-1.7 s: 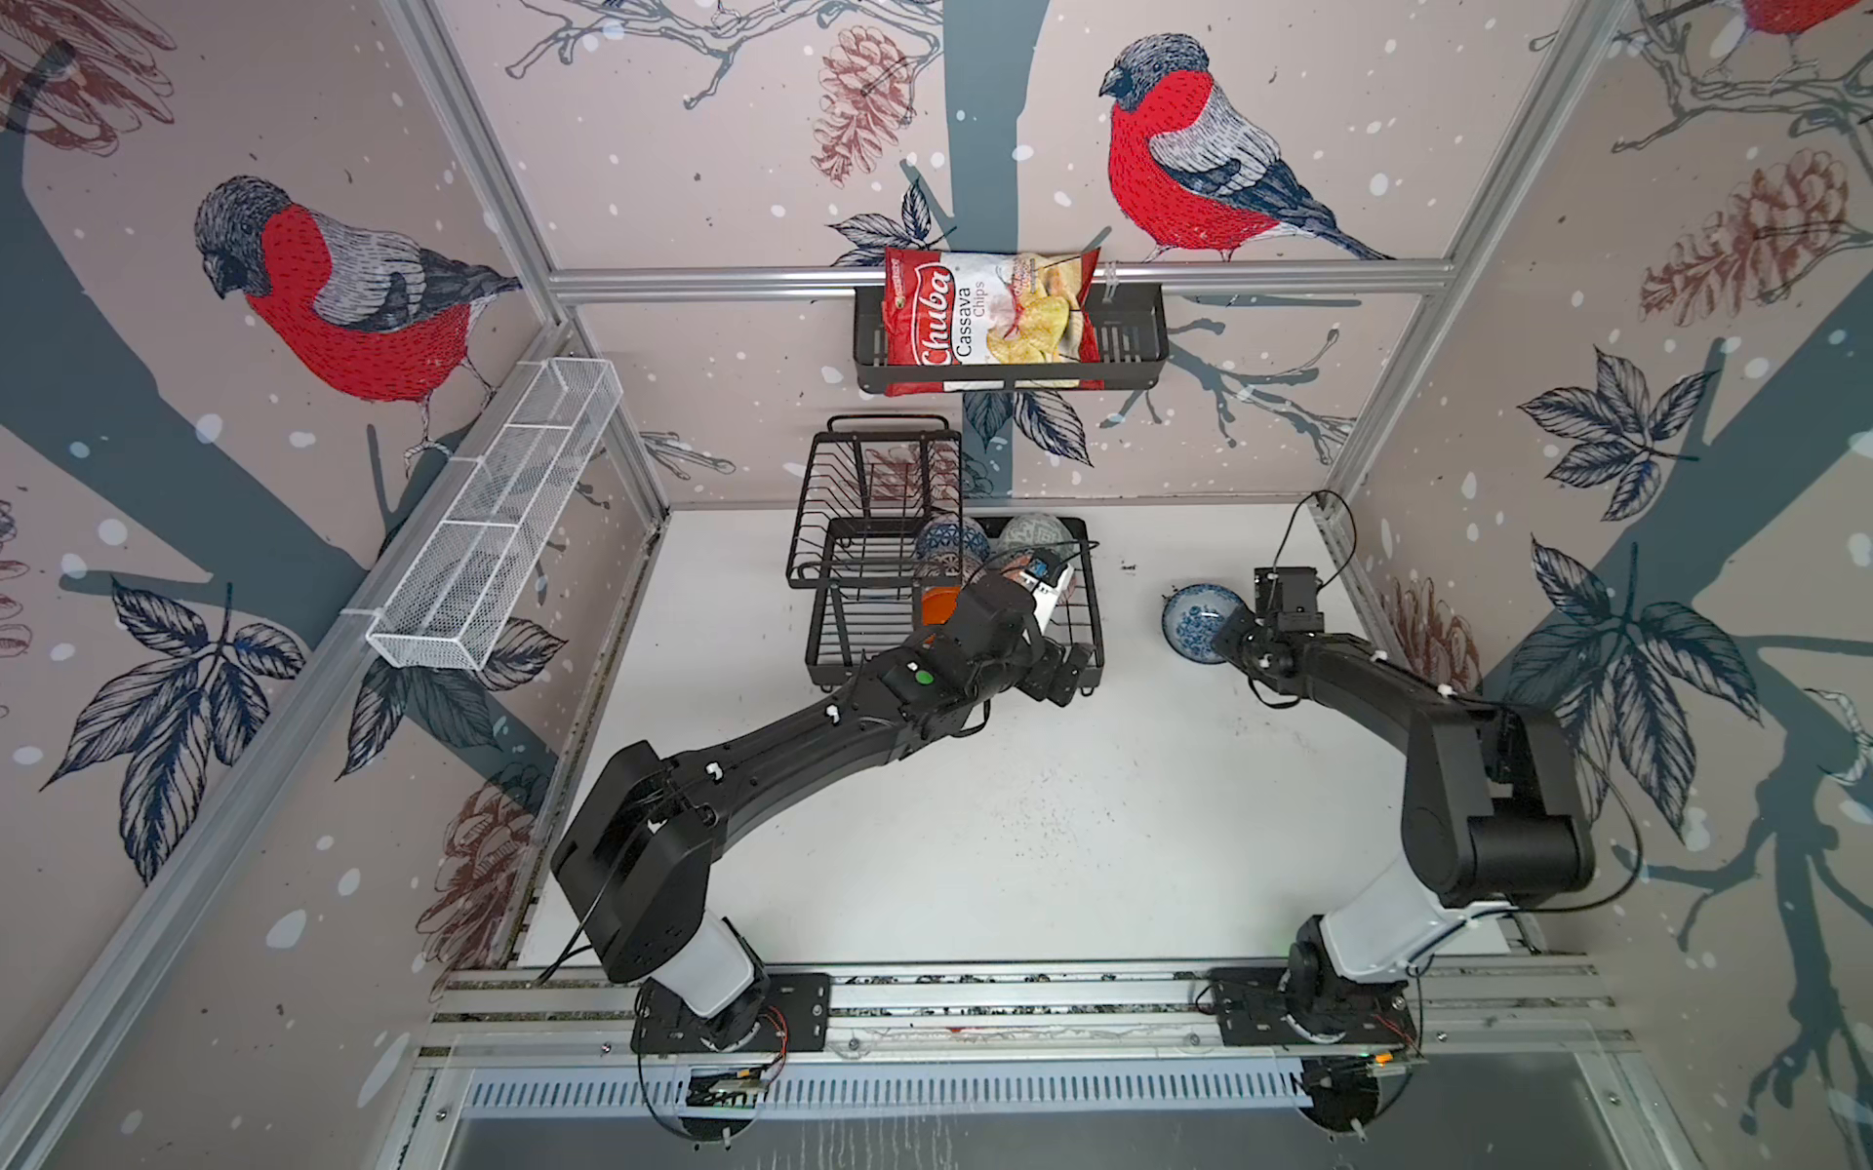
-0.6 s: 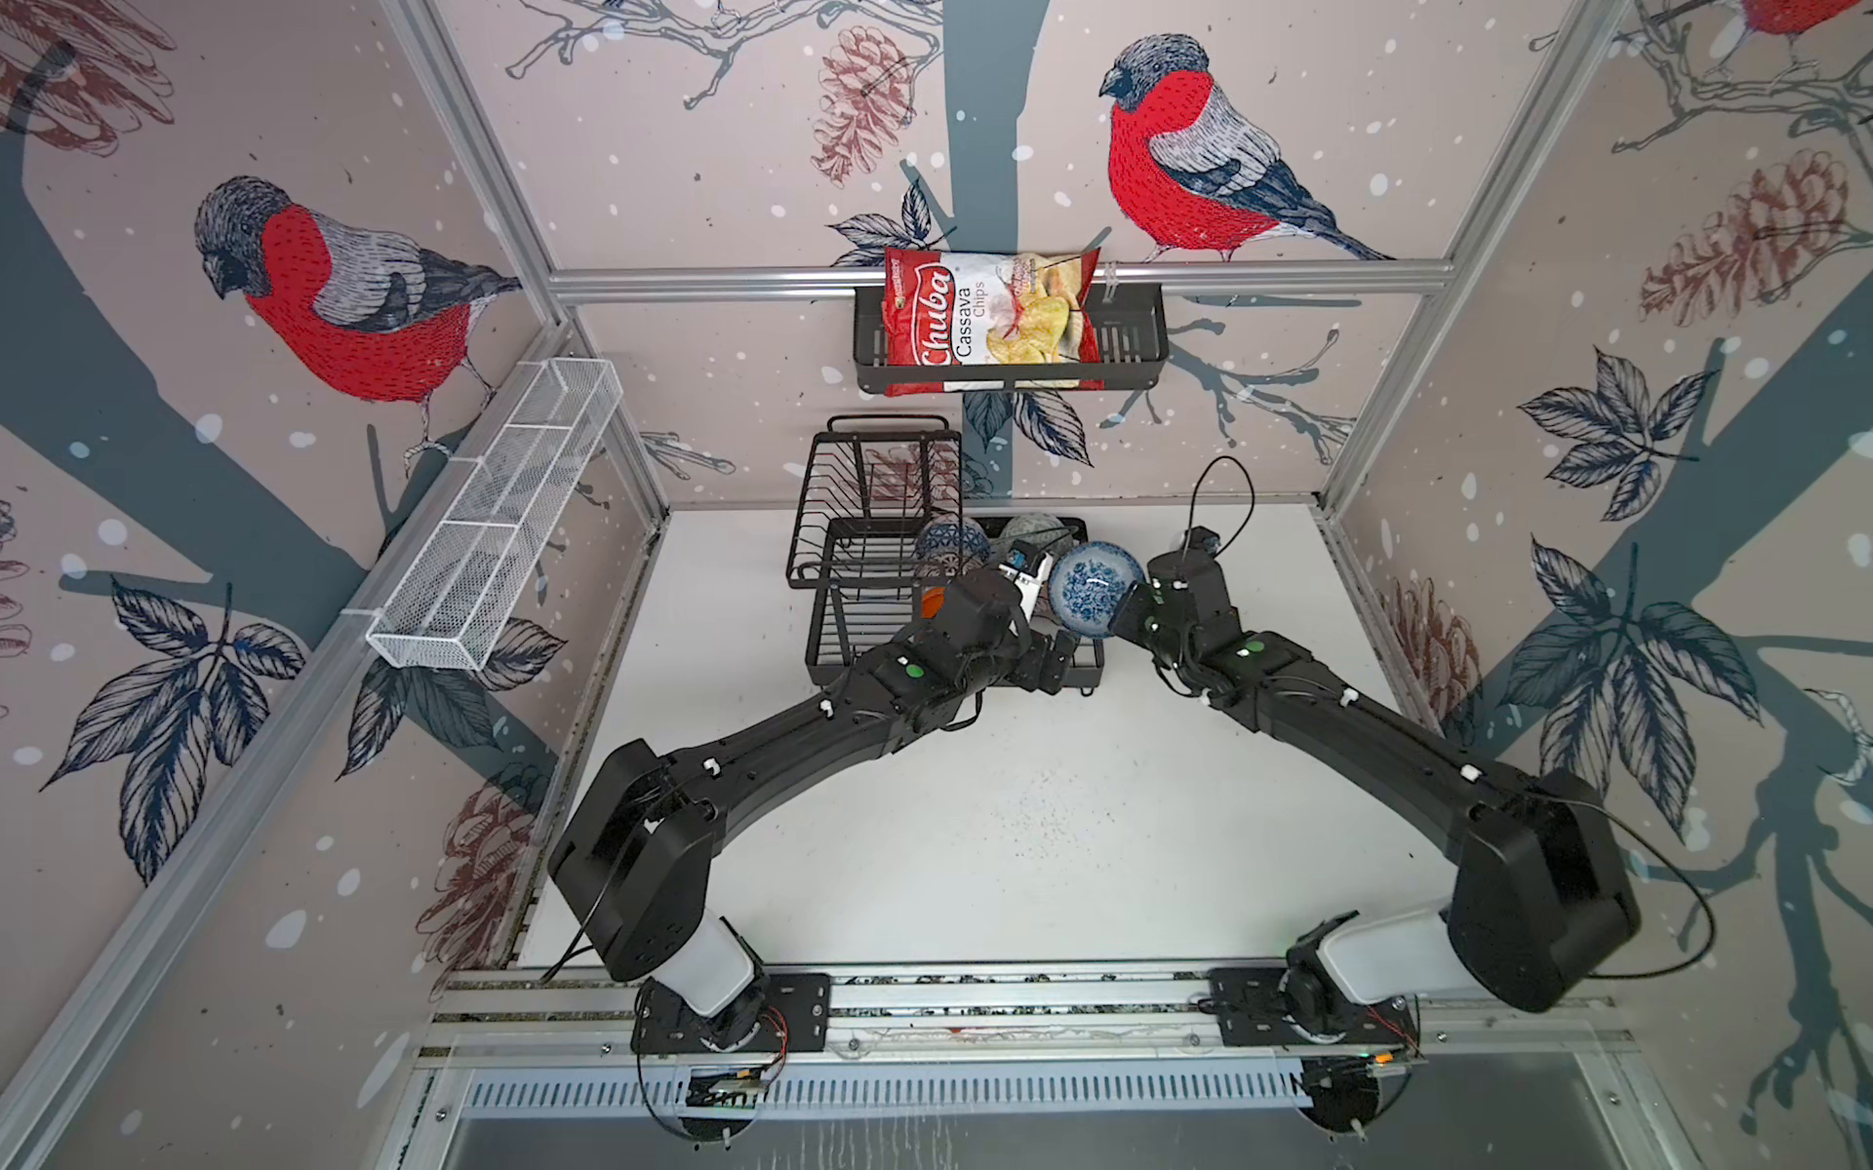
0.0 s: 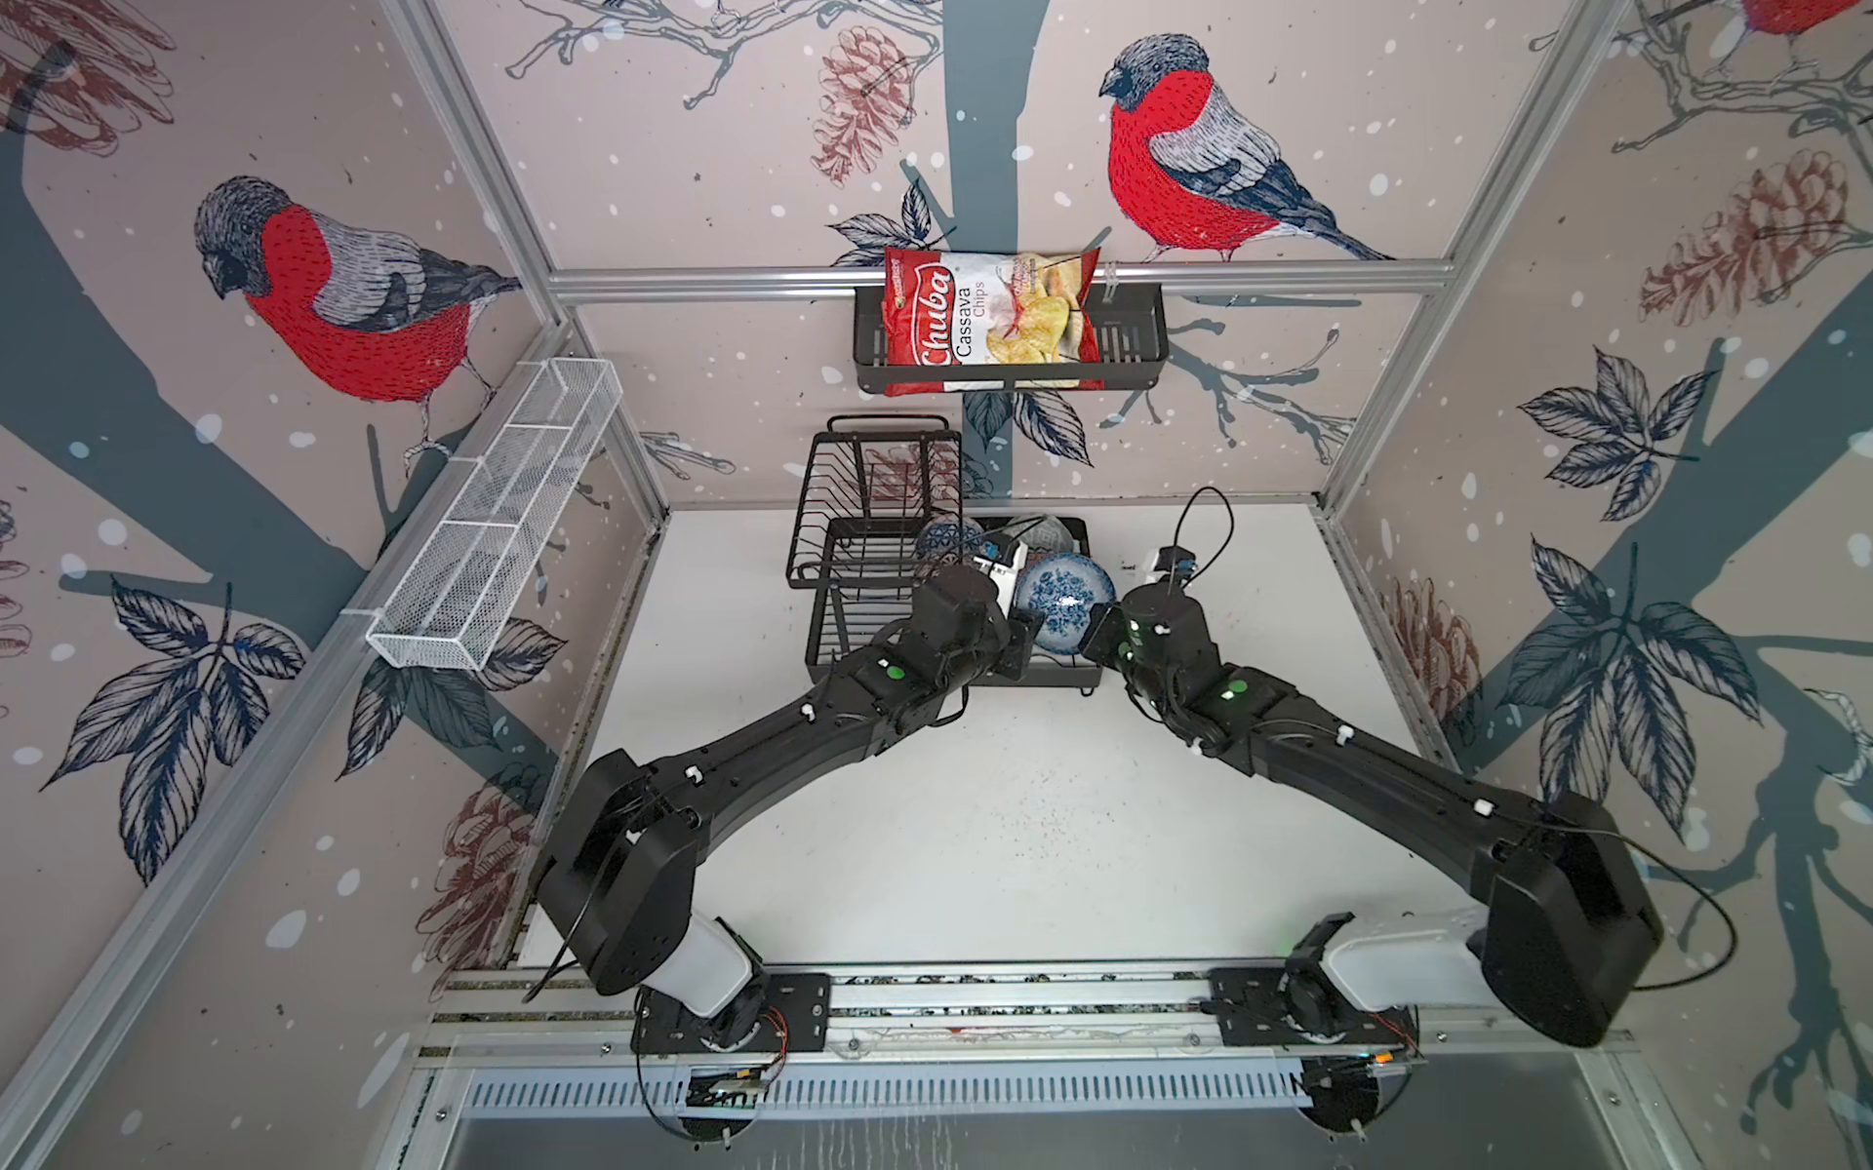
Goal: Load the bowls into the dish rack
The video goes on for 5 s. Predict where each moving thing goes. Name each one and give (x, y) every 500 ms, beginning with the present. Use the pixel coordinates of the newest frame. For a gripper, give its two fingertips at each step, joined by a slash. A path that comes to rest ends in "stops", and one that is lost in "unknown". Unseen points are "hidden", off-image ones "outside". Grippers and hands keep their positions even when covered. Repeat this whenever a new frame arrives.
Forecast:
blue and white floral bowl: (1065, 603) (1058, 606) (1034, 598) (992, 576) (984, 549) (981, 521) stops
robot's left gripper: (1011, 605)/(1042, 617) (1016, 596)/(1023, 598) (997, 596)/(1003, 597) (948, 572)/(955, 572) (913, 535)/(919, 534) (919, 511)/(926, 510) (928, 505)/(934, 504) (926, 515)/(933, 515) (923, 520)/(930, 519) (929, 514)/(936, 513) (938, 517)/(955, 517)
robot's right gripper: (1092, 608)/(1098, 611) (1084, 618)/(1089, 620) (1064, 597)/(1084, 604) (1056, 567)/(1088, 583) (1044, 483)/(1079, 524) (1018, 461)/(1024, 511) (996, 450)/(989, 487) (999, 464)/(994, 480) (990, 464)/(986, 474) (997, 467)/(994, 474) (1004, 477)/(1002, 481)

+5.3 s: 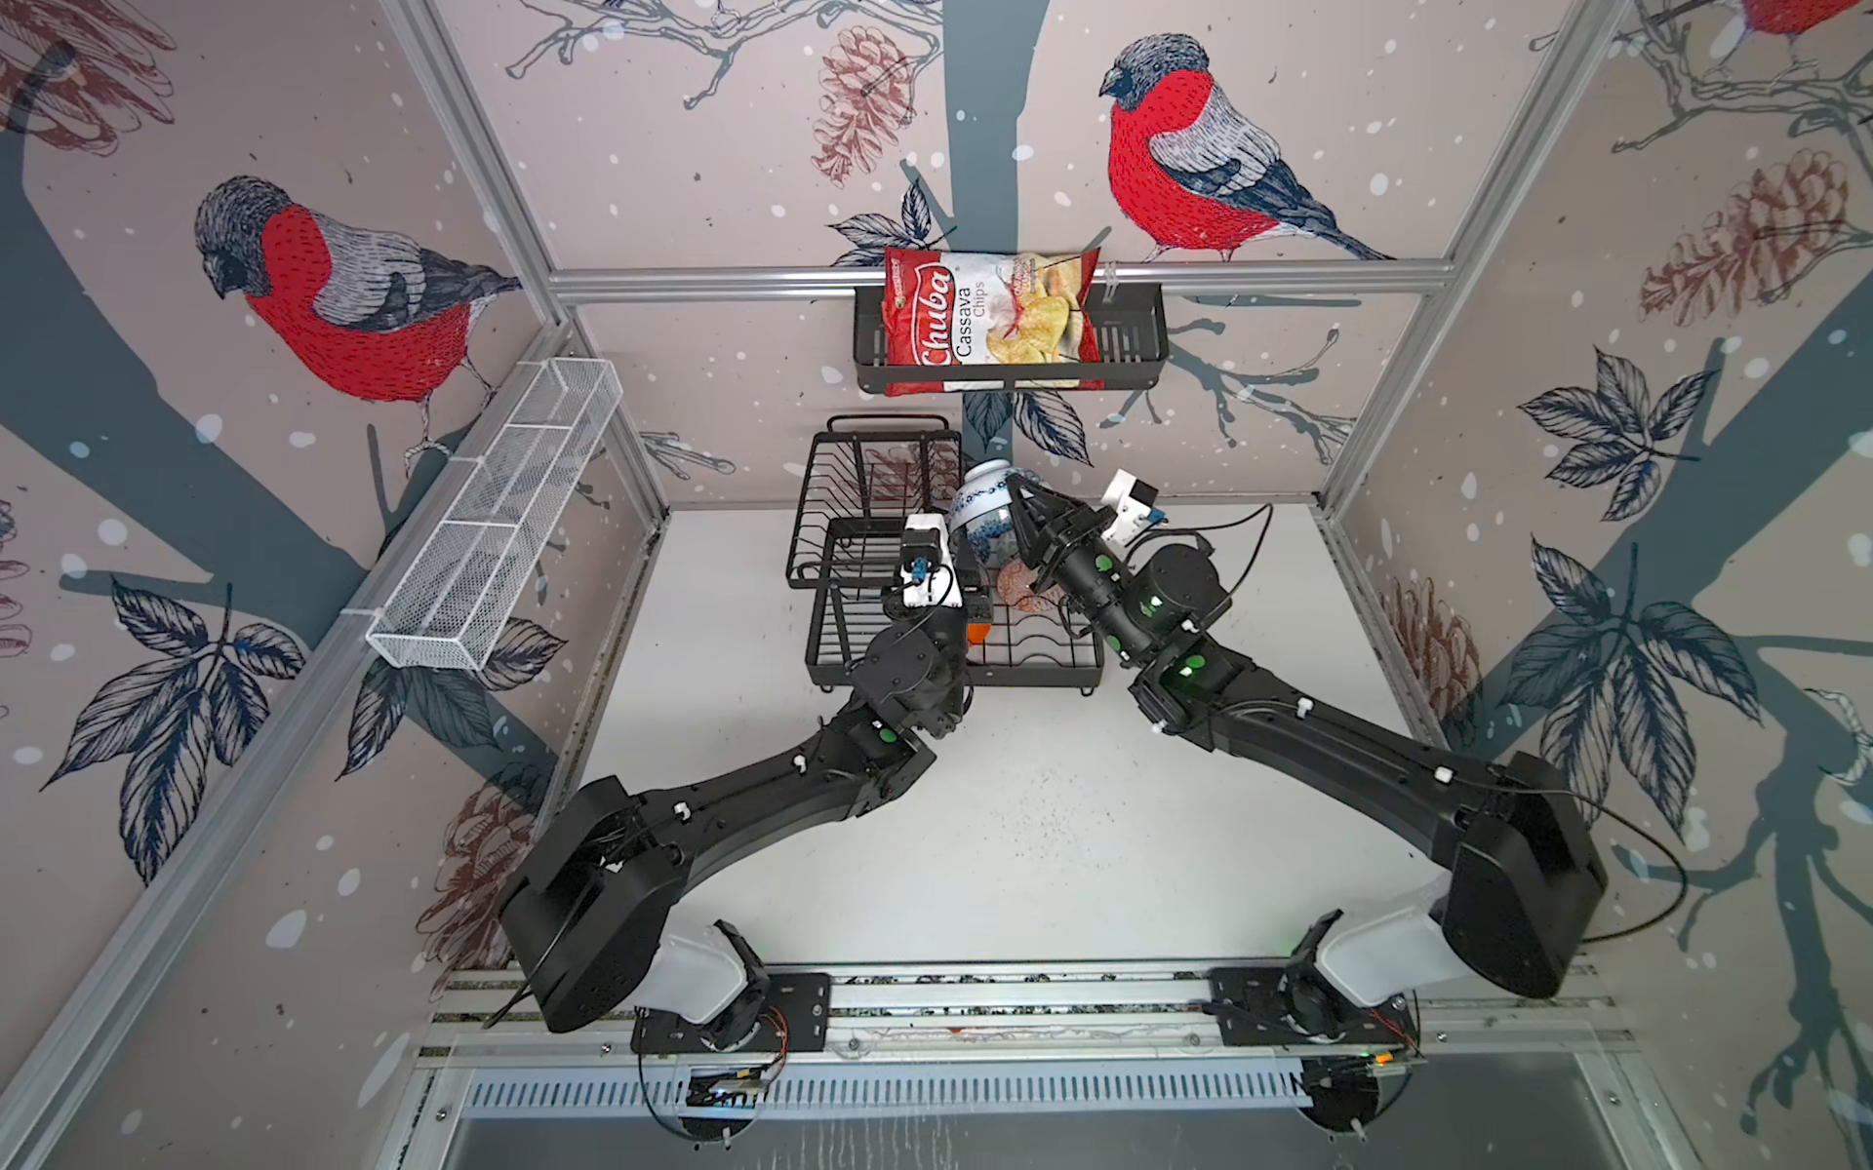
blue and white floral bowl: (986, 509) (1028, 502) (1067, 531) (1071, 571) (1048, 594) (1038, 606) stops
robot's left gripper: (929, 521)/(963, 521) (893, 529)/(983, 531) (954, 530)/(1037, 562) (959, 559)/(1034, 593) stops
robot's right gripper: (1010, 477)/(1008, 481) (1050, 466)/(1048, 470) (1098, 504)/(1095, 507) (1091, 555)/(1090, 558) (1057, 562)/(1056, 566) (1034, 577)/(1034, 580) (1034, 588)/(1034, 591) (1037, 591)/(1037, 595) (1041, 595)/(1040, 599) (1034, 591)/(1033, 597) (1027, 587)/(1026, 596)

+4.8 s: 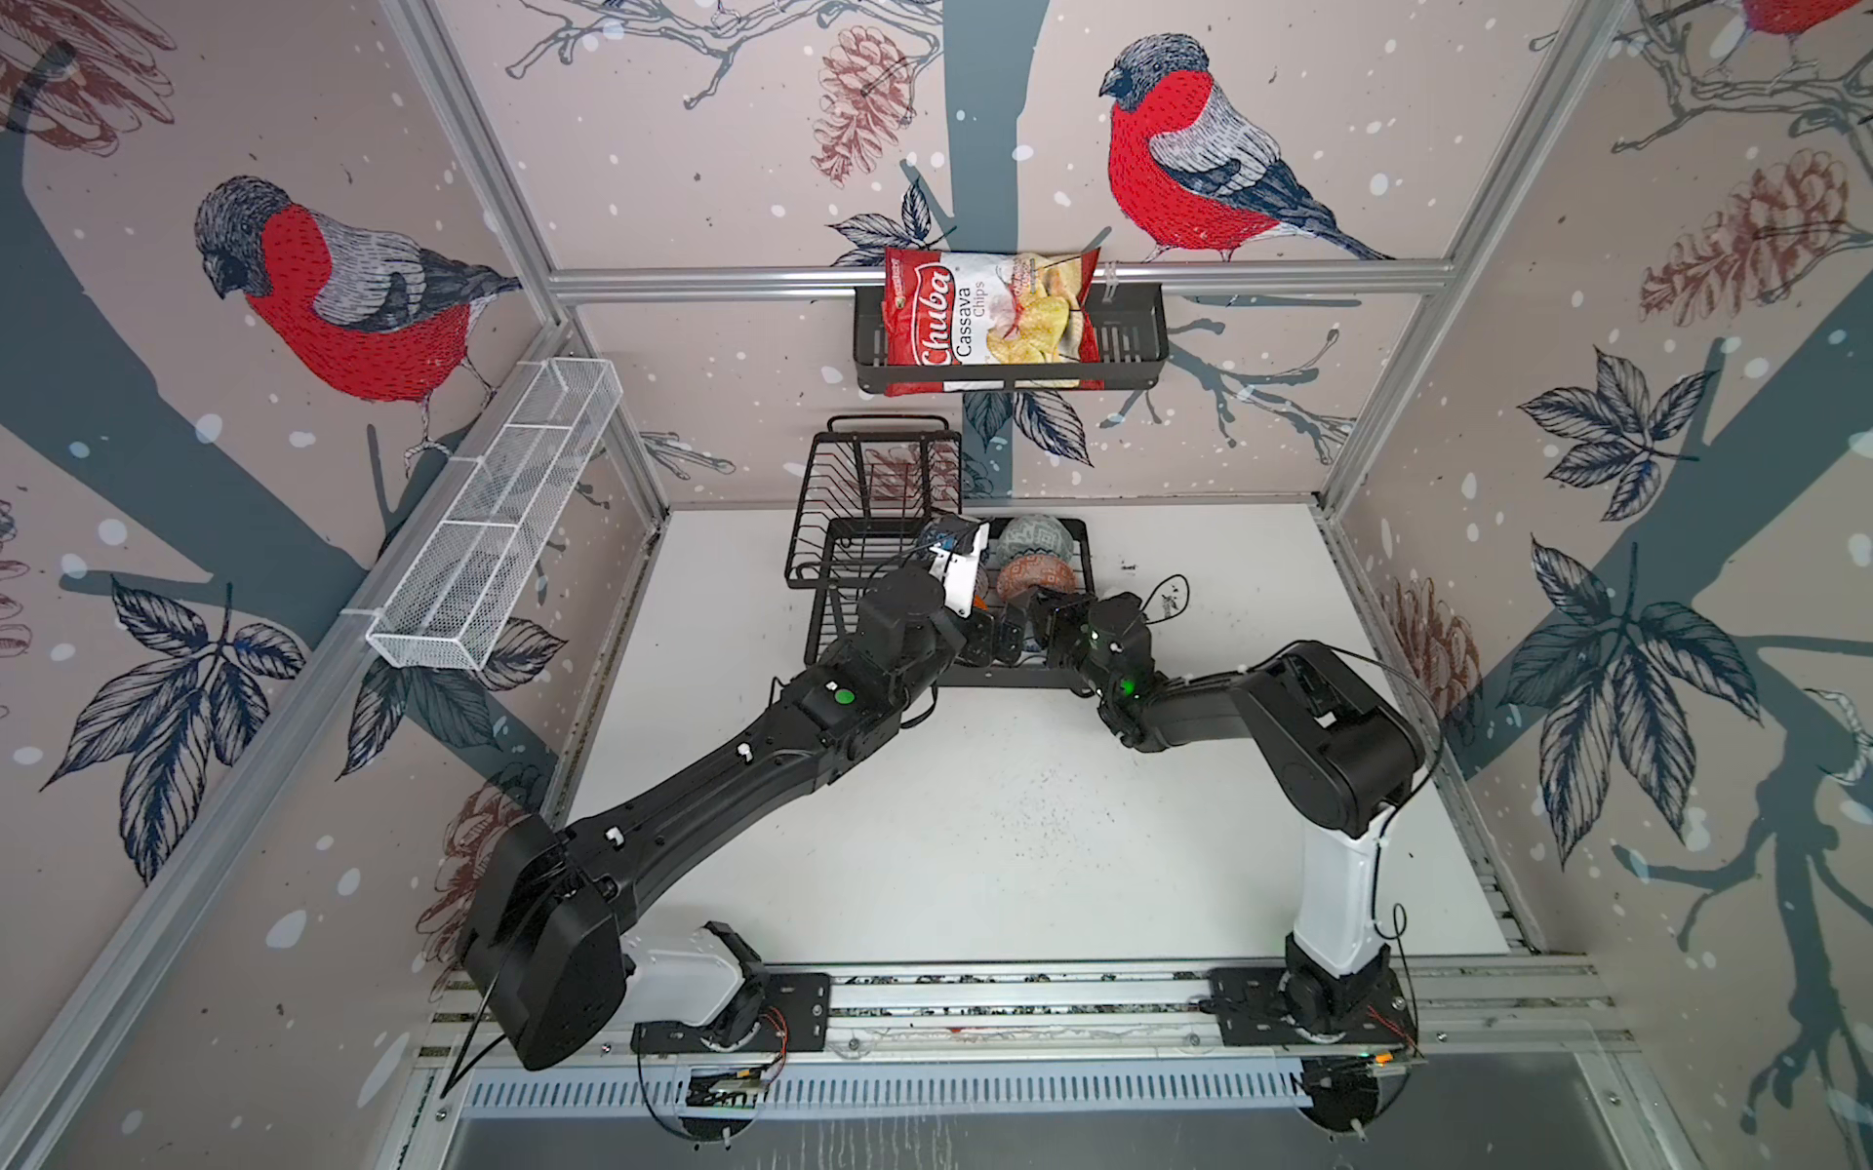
robot's left gripper: (959, 563)/(1032, 591) (958, 563)/(1032, 591) (958, 562)/(1032, 590) (956, 561)/(1030, 589) (951, 558)/(1025, 585) (932, 554)/(1008, 583) (786, 529)/(878, 531) (635, 652)/(714, 601) (653, 702)/(723, 654) (682, 694)/(754, 662) (684, 677)/(758, 650)
robot's right gripper: (1029, 588)/(1028, 595) (1027, 586)/(1026, 598) (1027, 576)/(1026, 591) (1031, 571)/(1031, 589) (1040, 559)/(1039, 581) (1063, 540)/(1064, 572) (1127, 503)/(1141, 555) (1258, 535)/(1303, 587) (1305, 619)/(1372, 671) (1295, 637)/(1367, 678) (1284, 664)/(1357, 700)

